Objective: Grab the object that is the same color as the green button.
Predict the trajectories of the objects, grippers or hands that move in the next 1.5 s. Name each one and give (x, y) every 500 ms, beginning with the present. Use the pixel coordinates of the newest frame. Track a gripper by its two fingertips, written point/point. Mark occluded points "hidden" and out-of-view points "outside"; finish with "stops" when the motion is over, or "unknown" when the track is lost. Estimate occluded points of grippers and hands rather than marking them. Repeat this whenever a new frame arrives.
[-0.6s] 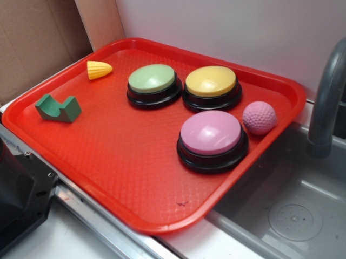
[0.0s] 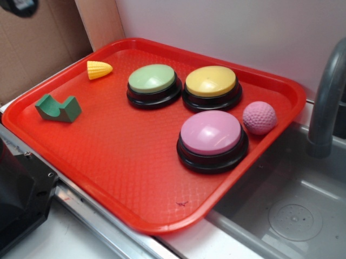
robot's right gripper: outside/(26, 14) (29, 40)/(36, 55) (58, 90)/(51, 110) (71, 112)/(67, 130)

